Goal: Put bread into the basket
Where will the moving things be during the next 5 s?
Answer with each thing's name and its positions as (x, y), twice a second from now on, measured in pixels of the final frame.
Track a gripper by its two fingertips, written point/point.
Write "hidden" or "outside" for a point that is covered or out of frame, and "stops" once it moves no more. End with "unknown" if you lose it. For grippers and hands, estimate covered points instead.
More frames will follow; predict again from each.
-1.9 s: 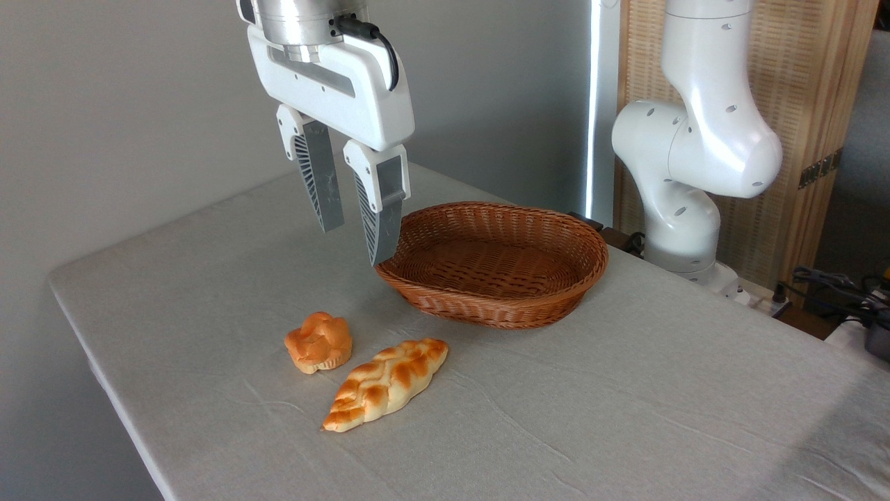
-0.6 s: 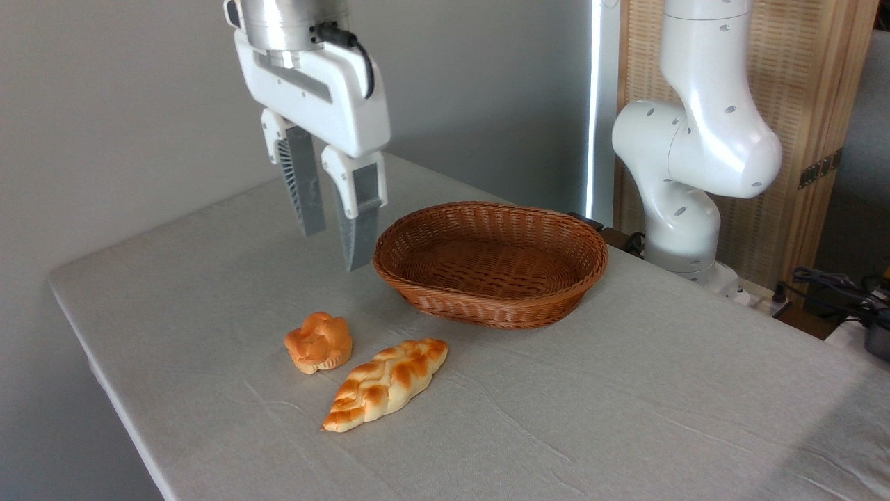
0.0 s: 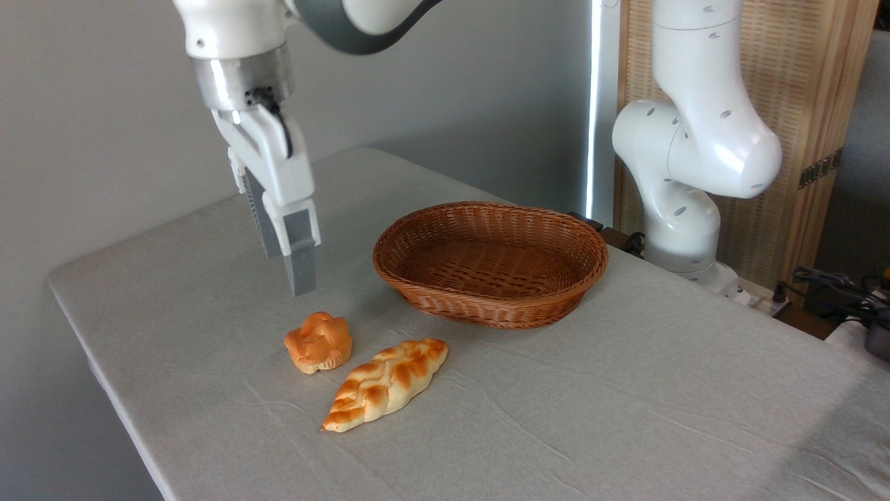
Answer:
white robot gripper with gray fingers: (275, 256)/(303, 292) (295, 288)/(299, 326) (303, 308)/(306, 345) (304, 310)/(305, 347) (304, 313)/(304, 350) (305, 316)/(303, 352) (312, 321)/(310, 357) (318, 326)/(317, 362) (320, 328)/(318, 358) (320, 330)/(317, 351) (319, 332)/(317, 347)

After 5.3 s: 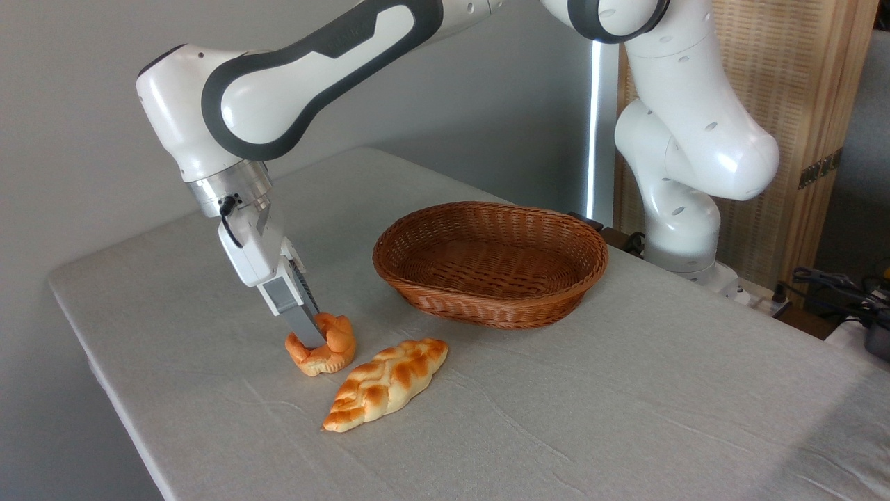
small round bread roll: (321, 344) (330, 337) (354, 305) (378, 274) (399, 247) (403, 240) (411, 249) (419, 257) stops
white robot gripper with gray fingers: (318, 333)/(317, 345) (328, 324)/(325, 334) (351, 291)/(350, 301) (373, 259)/(374, 267) (392, 230)/(395, 239) (398, 223)/(401, 233) (405, 225)/(408, 240) (412, 227)/(416, 248) (375, 207)/(397, 237) (335, 196)/(382, 231) (327, 195)/(373, 228)

